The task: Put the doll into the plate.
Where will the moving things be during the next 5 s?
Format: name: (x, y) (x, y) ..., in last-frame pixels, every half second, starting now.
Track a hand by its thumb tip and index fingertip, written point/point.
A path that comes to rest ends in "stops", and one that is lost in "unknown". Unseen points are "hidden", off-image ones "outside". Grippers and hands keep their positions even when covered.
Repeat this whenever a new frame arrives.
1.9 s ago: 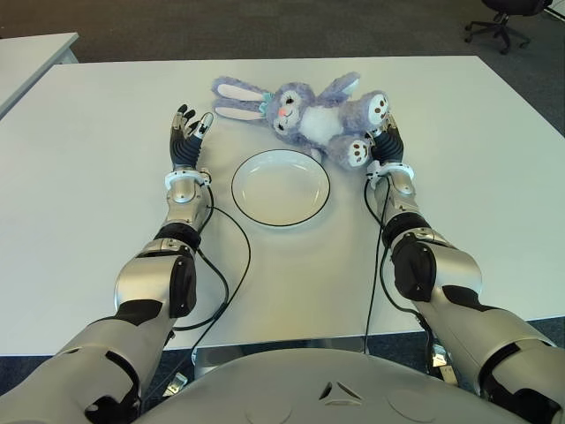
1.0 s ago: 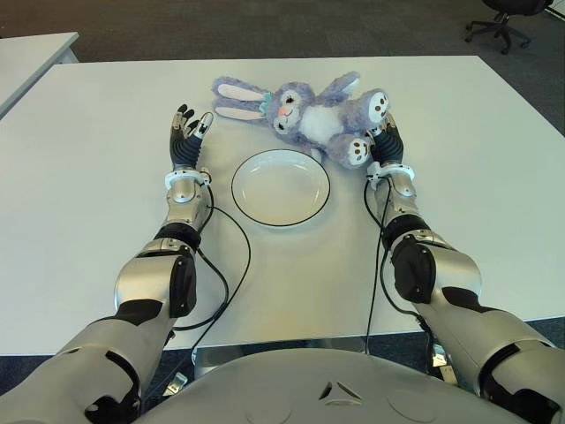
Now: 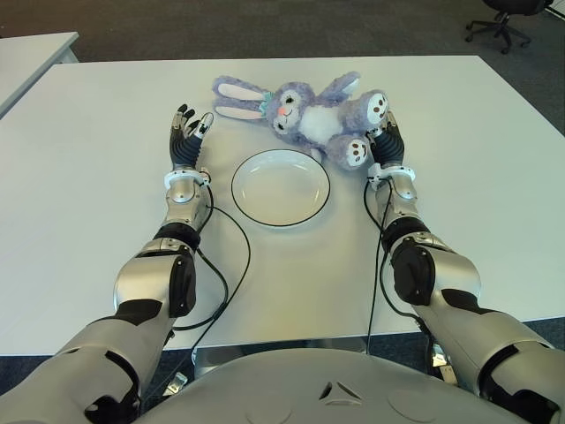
right robot hand: (369, 124)/(387, 109) (369, 122)/(387, 108) (369, 118)/(386, 105) (378, 109)/(394, 94) (395, 102)/(411, 90) (395, 100)/(414, 84) (396, 100)/(417, 77) (391, 99)/(414, 72) (389, 100)/(414, 65) (384, 100)/(411, 58) (376, 100)/(404, 54)

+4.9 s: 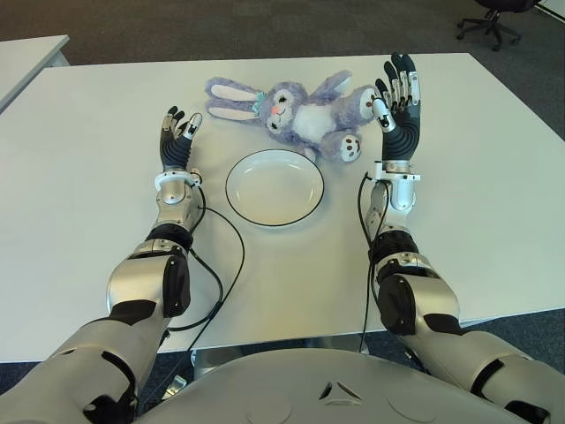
right robot hand: (377, 100)/(405, 55) (373, 102)/(399, 53) (362, 107)/(385, 56) (352, 113)/(372, 59) (346, 113)/(366, 61) (339, 110)/(356, 64) (332, 108)/(347, 67) (329, 106)/(343, 72) (330, 105)/(343, 77) (333, 104)/(344, 81) (336, 104)/(345, 84)

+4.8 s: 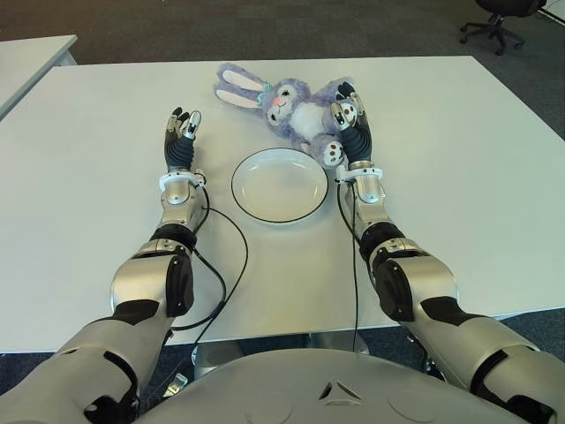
purple plush rabbit doll: (301, 114) (303, 112) (304, 111) (304, 110) (304, 109) (305, 109) (305, 107) (308, 103) (313, 101) stops
right robot hand: (335, 104)/(344, 83) (337, 103)/(345, 86) (338, 104)/(345, 88) (335, 106)/(344, 90) (333, 109)/(343, 92) (332, 111)/(347, 98) (335, 115)/(358, 106) (337, 119)/(363, 109) (339, 119)/(366, 111) (342, 118)/(369, 112) (343, 117)/(371, 112)

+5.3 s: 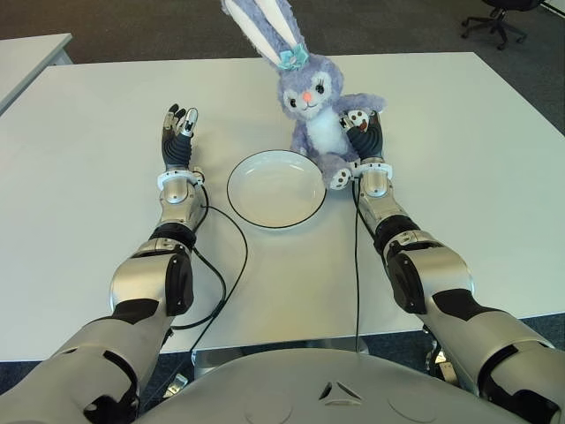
purple plush rabbit doll: (315, 100) (311, 102) (308, 104) (304, 108) (304, 111) (308, 113) (310, 114) (313, 114) (317, 112) (321, 110) (323, 108)
right robot hand: (343, 117)/(372, 112) (340, 114)/(371, 109) (338, 111)/(369, 106) (335, 107)/(368, 102) (334, 105)/(366, 99) (334, 102)/(364, 95) (336, 100)/(364, 93) (338, 96)/(364, 88) (339, 90)/(365, 80) (340, 83)/(366, 71) (341, 77)/(367, 64)

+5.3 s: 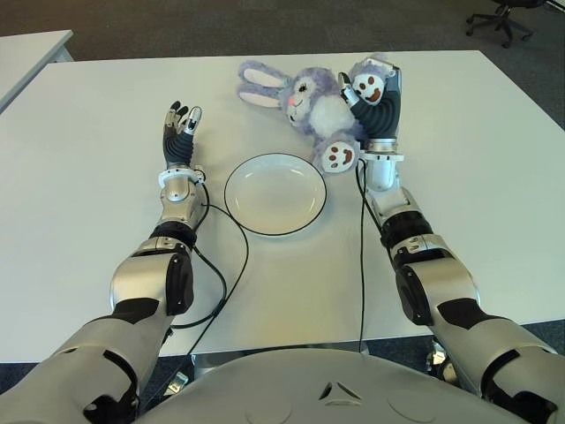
purple plush rabbit doll: (324, 107) (322, 99) (315, 96) (316, 95) (315, 95) (309, 96) (302, 97) (295, 100) (289, 105) (283, 108) (279, 110)
right robot hand: (342, 73)/(368, 60) (343, 62)/(369, 49) (343, 56)/(368, 42) (342, 54)/(367, 40) (339, 54)/(364, 39) (332, 55)/(358, 39) (325, 55)/(350, 39) (316, 58)/(341, 41) (307, 62)/(331, 45) (299, 66)/(323, 49) (294, 68)/(316, 51)

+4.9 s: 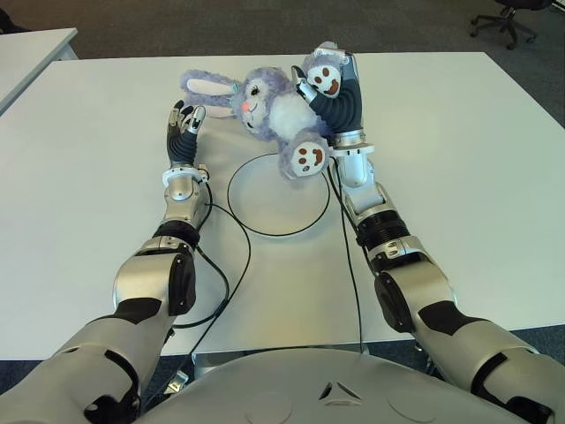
purple plush rabbit doll: (280, 110) (275, 117) (271, 124) (268, 128) (265, 132) (262, 137) (259, 141) (256, 145) (253, 149) (250, 150) (248, 151)
white plate with dark rim: (278, 194) (278, 194) (278, 194) (278, 194) (278, 194) (278, 194) (276, 194) (275, 194) (273, 193) (269, 193) (266, 193)
right robot hand: (295, 67)/(318, 50) (288, 75)/(310, 59) (281, 83)/(302, 68) (274, 91)/(295, 75) (268, 98)/(289, 82) (261, 105)/(282, 88) (257, 112)/(276, 95) (252, 119)/(270, 103) (248, 126)/(264, 110) (244, 130)/(259, 115) (239, 135)/(254, 120)

